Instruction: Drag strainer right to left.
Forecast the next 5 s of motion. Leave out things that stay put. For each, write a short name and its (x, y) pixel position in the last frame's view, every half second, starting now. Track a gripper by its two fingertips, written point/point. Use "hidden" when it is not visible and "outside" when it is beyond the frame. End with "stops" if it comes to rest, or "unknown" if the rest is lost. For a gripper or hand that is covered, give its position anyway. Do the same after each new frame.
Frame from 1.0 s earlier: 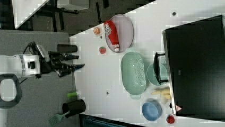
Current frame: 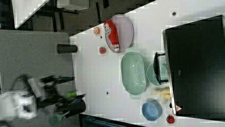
green oval strainer: (134, 73) (134, 73) (134, 73) (132, 73) (130, 74) (124, 74) (117, 75) (111, 75) (106, 74) (100, 75) (95, 77)
black robot gripper: (75, 79)/(85, 95) (99, 73)/(106, 89) (123, 68)/(127, 83) (130, 68)/(133, 82) (131, 69)/(133, 83) (124, 70)/(126, 83) (117, 70)/(119, 83) (110, 71)/(111, 83) (103, 70)/(105, 82) (98, 71)/(100, 83) (93, 73)/(95, 85)

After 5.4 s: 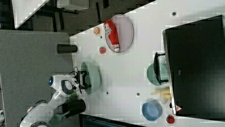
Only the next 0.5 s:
black robot gripper: (89, 74)/(91, 86) (75, 71)/(77, 84)

